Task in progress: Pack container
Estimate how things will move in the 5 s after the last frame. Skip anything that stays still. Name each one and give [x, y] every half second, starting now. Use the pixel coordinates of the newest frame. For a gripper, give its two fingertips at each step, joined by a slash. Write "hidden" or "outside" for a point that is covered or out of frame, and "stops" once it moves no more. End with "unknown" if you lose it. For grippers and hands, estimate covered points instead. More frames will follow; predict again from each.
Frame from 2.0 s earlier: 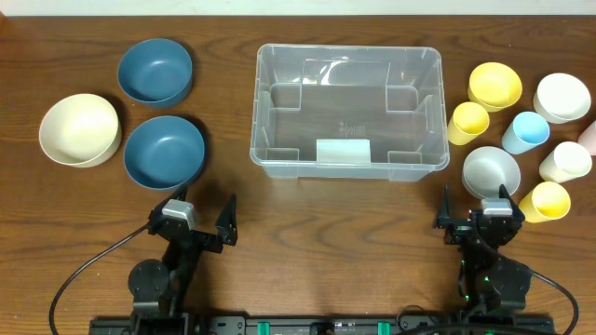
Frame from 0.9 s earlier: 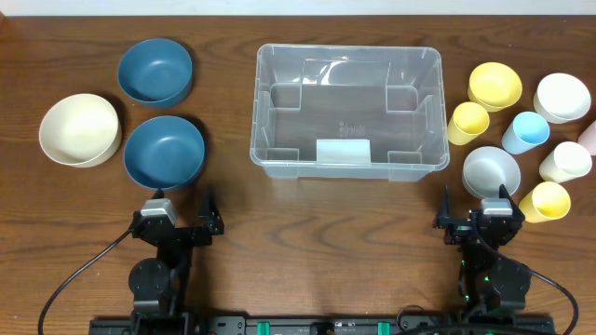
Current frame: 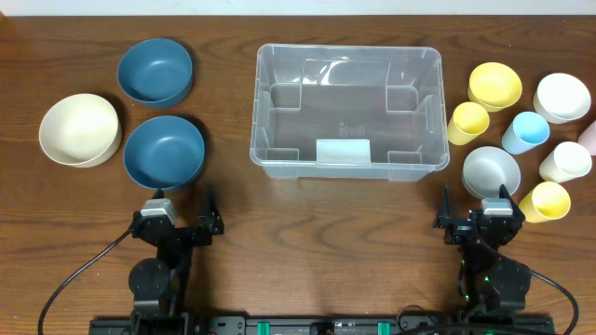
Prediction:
small grey bowl: [491, 173] [491, 173] [491, 173] [491, 173] [491, 173] [491, 173] [490, 173] [488, 174] [484, 176] [481, 181] [470, 185]
robot's right gripper: [445, 185]/[498, 186] [444, 185]/[498, 184] [462, 138]/[522, 138] [438, 117]/[489, 121] [488, 130]/[536, 155] [481, 168]/[527, 195] [470, 180]/[506, 207] [474, 187]/[503, 219] [479, 189]/[498, 211] [484, 205]/[490, 212] [488, 206]/[488, 206]

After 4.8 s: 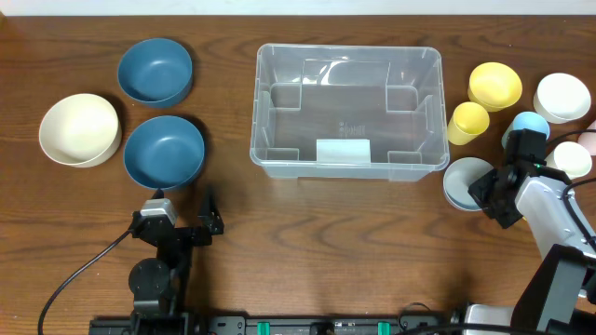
small grey bowl: [470, 184] [470, 186] [496, 157] [465, 104] [406, 100] [386, 115] [376, 128] [366, 135] [382, 140] [385, 121] [380, 109]
robot's right gripper: [488, 206]/[488, 206] [493, 206]/[493, 206] [523, 173]/[523, 173] [489, 108]/[489, 108] [422, 99]/[422, 99] [411, 119]/[411, 119] [400, 131]/[400, 131] [392, 141]/[392, 141] [412, 154]/[412, 154] [409, 128]/[409, 128] [405, 114]/[405, 114]

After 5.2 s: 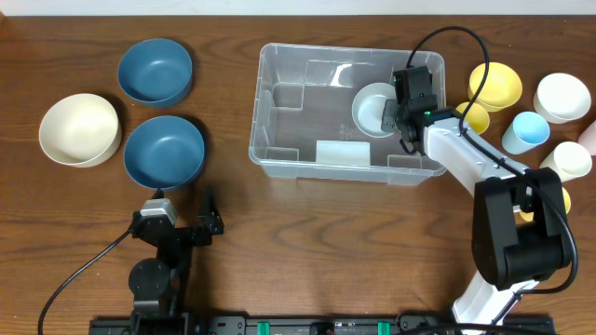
small grey bowl: [379, 110] [385, 106] [398, 107] stops
clear plastic container: [349, 114] [354, 114] [368, 115] stops
robot's right gripper: [402, 114]/[402, 114] [399, 112]/[423, 116] [399, 89]/[424, 91] [395, 60]/[429, 63] [477, 55]/[512, 67] [516, 63]/[542, 79] [511, 80]/[533, 94] [508, 94]/[523, 105] [508, 102]/[518, 109] [513, 100]/[513, 100] [515, 97]/[515, 97]

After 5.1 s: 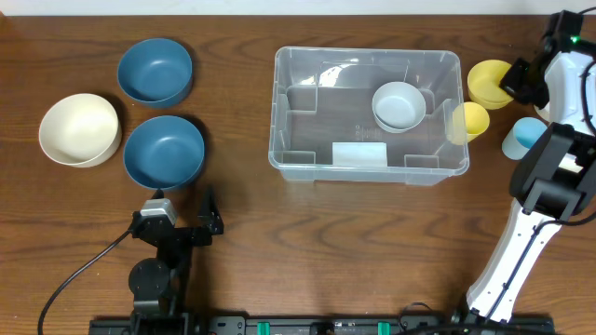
small yellow bowl: [494, 84] [492, 49] [458, 31] [385, 66] [392, 90] [399, 100] stops
robot's right gripper: [517, 95]/[517, 95] [544, 48]/[544, 48] [467, 38]/[467, 38] [413, 68]/[413, 68] [417, 89]/[417, 89] [422, 96]/[430, 96] [413, 90]/[432, 91] [445, 42]/[467, 46] [550, 49]/[569, 62] [538, 86]/[553, 95] [541, 97]/[563, 108]

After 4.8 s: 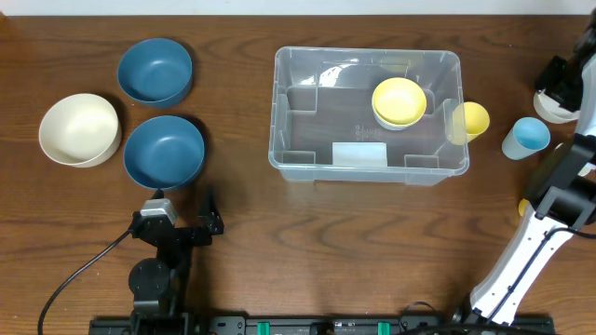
small white bowl: [562, 98] [562, 98] [563, 100] [564, 107] [559, 112] [542, 79] [500, 43] [425, 53] [404, 79] [401, 94] [400, 100]
robot's right gripper: [544, 92]/[564, 104] [537, 100]/[558, 109] [542, 101]/[551, 104] [538, 106]/[544, 109] [544, 105]/[544, 105] [511, 64]/[511, 64] [484, 17]/[484, 17] [386, 48]/[386, 48] [378, 84]/[378, 84] [378, 97]/[378, 97] [370, 102]/[387, 98]

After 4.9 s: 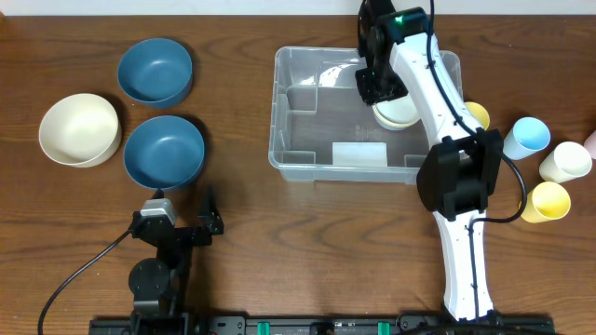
robot's right gripper: [370, 102]/[387, 98] [371, 104]/[371, 104] [359, 107]/[359, 107] [367, 110]/[367, 110] [360, 110]/[360, 110] [313, 126]/[313, 126] [298, 147]/[298, 147] [290, 160]/[290, 160] [290, 150]/[290, 150] [331, 98]/[352, 91] [427, 71]/[460, 74]

